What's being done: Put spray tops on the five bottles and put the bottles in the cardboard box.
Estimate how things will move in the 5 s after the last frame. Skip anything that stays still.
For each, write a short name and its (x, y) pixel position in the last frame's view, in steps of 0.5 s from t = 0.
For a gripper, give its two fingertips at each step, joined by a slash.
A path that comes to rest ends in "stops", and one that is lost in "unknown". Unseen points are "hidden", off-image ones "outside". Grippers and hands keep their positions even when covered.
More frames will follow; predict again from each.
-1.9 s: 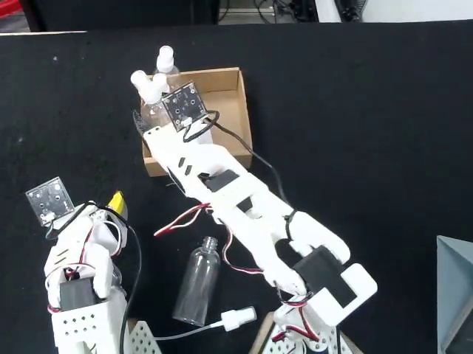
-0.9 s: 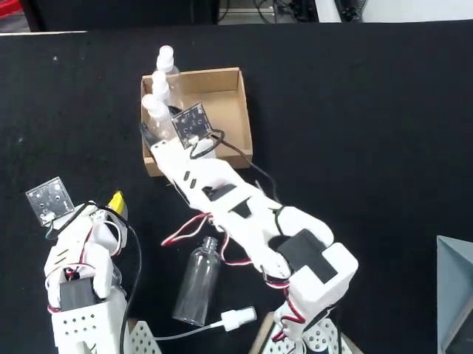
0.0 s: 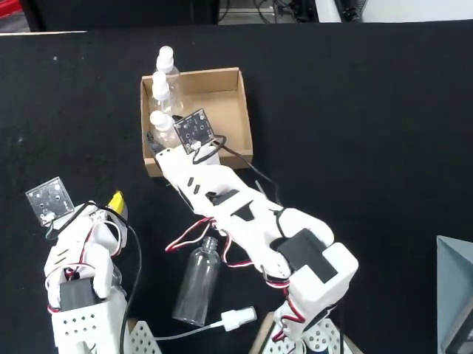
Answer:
right gripper: (149, 132)/(174, 116) (146, 134)/(173, 120) (147, 135)/(174, 121) (150, 140)/(177, 127) (154, 147)/(182, 132) (164, 156)/(196, 137) (174, 164)/(210, 142) (185, 176)/(223, 150) (189, 206)/(229, 183) (186, 234)/(228, 218) (181, 254)/(225, 243)

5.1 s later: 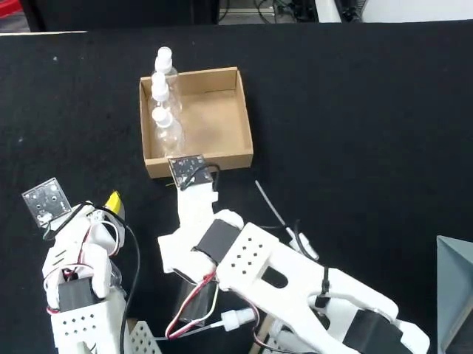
clear plastic bottle: (198, 283) (198, 282) (191, 282) (191, 284) (200, 285) (232, 280) (233, 278) stops
white spray top with tube: (214, 325) (214, 325) (214, 325) (214, 326) (218, 328) (256, 316) (258, 315) stops
right gripper: (180, 257)/(224, 247) (183, 262)/(224, 253) (181, 274)/(219, 269) (180, 279)/(218, 267) (186, 287)/(220, 264) (216, 279)/(245, 251) (217, 278)/(247, 250) (216, 277)/(250, 253) (217, 277)/(251, 256) (219, 279)/(247, 260) (219, 278)/(243, 259)

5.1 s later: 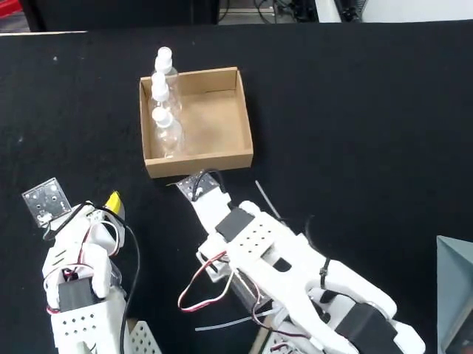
clear plastic bottle: (234, 274) (226, 263) (225, 242) (244, 215) (281, 188) (289, 183) (275, 188) (261, 192) (247, 211) (250, 215) (277, 189)
white spray top with tube: (290, 227) (290, 227) hidden hidden (290, 227) hidden hidden hidden hidden (273, 278) (273, 279)
left gripper: (112, 194)/(116, 191) (112, 194)/(116, 191) (112, 194)/(116, 191) (112, 194)/(116, 191) (114, 194)/(118, 191) (115, 194)/(120, 191) (116, 194)/(120, 191) (116, 194)/(120, 191) (116, 194)/(120, 191) (119, 194)/(124, 192) (126, 195)/(131, 193)
right gripper: (218, 277)/(242, 259) (211, 265)/(235, 248) (209, 244)/(234, 226) (226, 214)/(254, 202) (263, 183)/(293, 177) (271, 176)/(302, 170) (256, 181)/(287, 173) (240, 187)/(271, 176) (228, 204)/(256, 192) (231, 207)/(259, 195) (256, 183)/(287, 173)

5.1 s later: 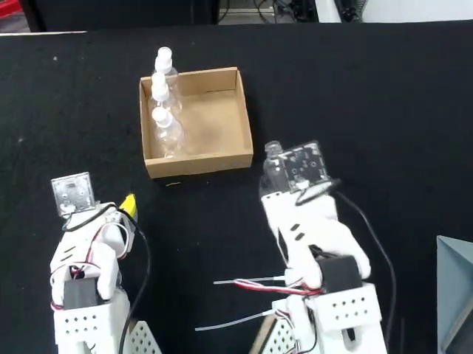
clear plastic bottle: (282, 184) (299, 182) (317, 179) (333, 178) (342, 179) stops
white spray top with tube: (273, 279) (273, 279) (273, 279) (273, 279) (273, 279) (273, 279) (273, 279) (273, 279) (262, 260) (240, 236) (222, 222)
left gripper: (128, 195)/(133, 193) (151, 197)/(160, 199) (173, 198)/(188, 205) (196, 204)/(214, 215) (216, 223)/(232, 239) (221, 239)/(236, 256) (231, 260)/(242, 280) (238, 273)/(243, 284) (237, 260)/(241, 267) (223, 242)/(228, 249) (205, 233)/(217, 247)
right gripper: (261, 178)/(293, 169) (279, 174)/(312, 168) (297, 170)/(331, 166) (314, 166)/(349, 166) (323, 164)/(360, 169) stops

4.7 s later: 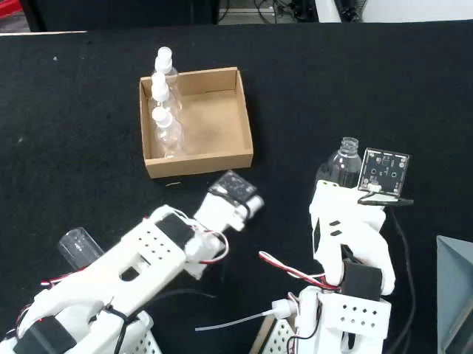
white spray top with tube: (229, 227) (217, 219) (214, 217) (214, 217) (216, 217) (218, 218) (221, 219) (217, 220) (213, 221) (209, 222) (204, 210)
left gripper: (214, 236)/(220, 243) (199, 232)/(215, 250) (204, 211)/(220, 229) (215, 195)/(231, 210) (223, 191)/(239, 205) (229, 189)/(245, 203) (235, 188)/(251, 202) (234, 188)/(249, 201) (231, 190)/(245, 201) (229, 191)/(240, 201) (219, 186)/(231, 193)

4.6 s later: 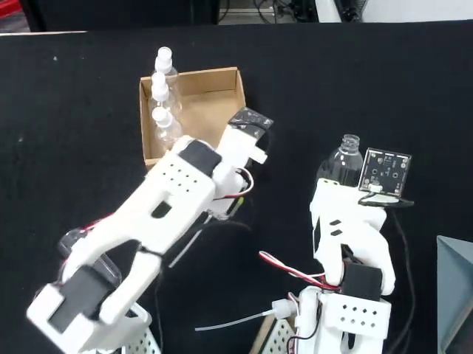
clear plastic bottle: (344, 177) (335, 177) (326, 176) (318, 176) (294, 178) (268, 189) (245, 200) (224, 211) (216, 217) (212, 220) (211, 220)
white spray top with tube: (208, 222) (203, 207) (199, 192) (194, 177) (177, 151) (168, 137) (153, 127) (135, 122) (133, 129) (137, 138) (142, 146)
left gripper: (228, 191)/(239, 201) (217, 184)/(229, 192) (205, 178)/(219, 182) (194, 171)/(209, 173) (170, 147)/(189, 148) (157, 133)/(182, 131) (141, 124)/(165, 119) (121, 120)/(144, 112) (119, 125)/(141, 117) (122, 133)/(144, 125) (127, 141)/(149, 135)
right gripper: (325, 161)/(361, 166) (316, 161)/(353, 164) (306, 161)/(345, 162) (296, 161)/(336, 160) (272, 167)/(310, 159) (244, 180)/(281, 167) (220, 196)/(254, 176) (199, 209)/(230, 184) (189, 216)/(218, 188) (185, 220)/(213, 189) (184, 219)/(212, 189)

